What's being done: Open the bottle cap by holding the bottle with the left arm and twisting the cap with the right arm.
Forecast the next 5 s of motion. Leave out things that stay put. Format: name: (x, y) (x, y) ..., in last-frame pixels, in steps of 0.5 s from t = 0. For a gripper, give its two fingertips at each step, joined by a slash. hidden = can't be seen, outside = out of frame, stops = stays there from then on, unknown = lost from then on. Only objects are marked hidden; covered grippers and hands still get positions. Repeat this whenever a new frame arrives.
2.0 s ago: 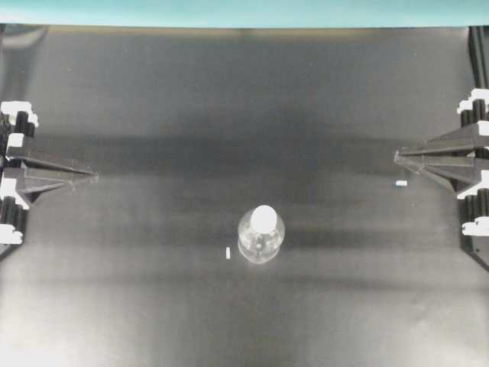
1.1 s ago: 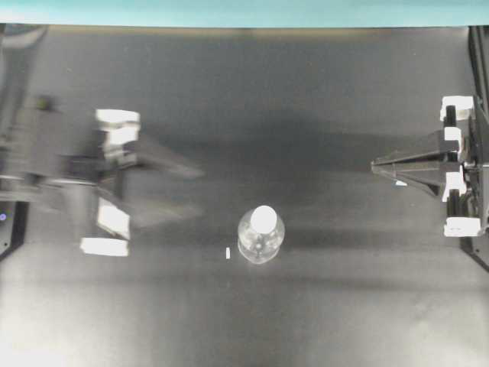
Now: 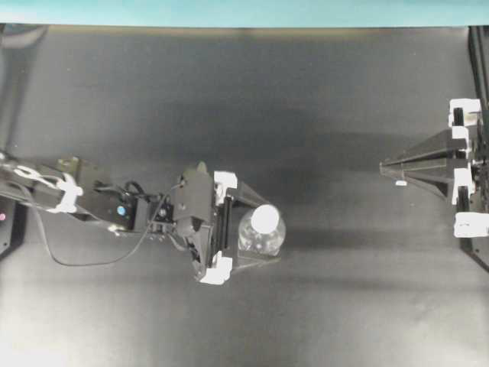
clear plastic bottle with white cap: (262, 232) (254, 229) (246, 225) (238, 221) (232, 218) stops
robot's left gripper: (285, 208)/(283, 260) (272, 215)/(271, 263) (269, 209)/(267, 250) (262, 200)/(261, 241) (256, 202)/(255, 242) stops
robot's right gripper: (389, 172)/(389, 165) (389, 172)/(389, 166) (378, 182)/(378, 176) (315, 204)/(322, 191) (227, 217)/(268, 185) (216, 215)/(257, 184) (229, 209)/(250, 191) (237, 214)/(243, 187) (244, 214)/(239, 186) (250, 228)/(242, 174) (231, 217)/(265, 172)

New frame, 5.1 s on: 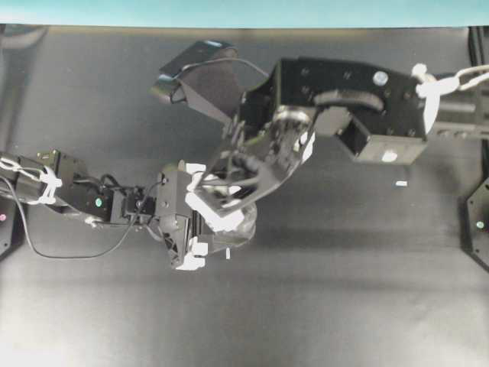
robot's right gripper: (224, 215)/(264, 175) (216, 215)/(260, 182) (226, 209)/(250, 190) (228, 211)/(249, 190) (233, 215)/(244, 188) (240, 219)/(237, 190) (243, 215)/(228, 190) (245, 219)/(229, 195) (246, 215)/(231, 190) (252, 222)/(234, 176) (266, 225)/(257, 174)

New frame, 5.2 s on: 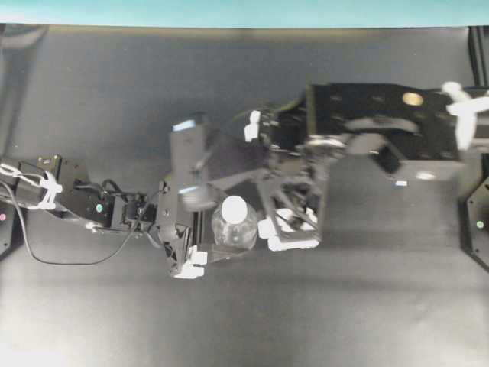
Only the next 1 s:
robot's right gripper: (276, 228)/(268, 177) (287, 224)/(286, 170) (305, 222)/(305, 168)

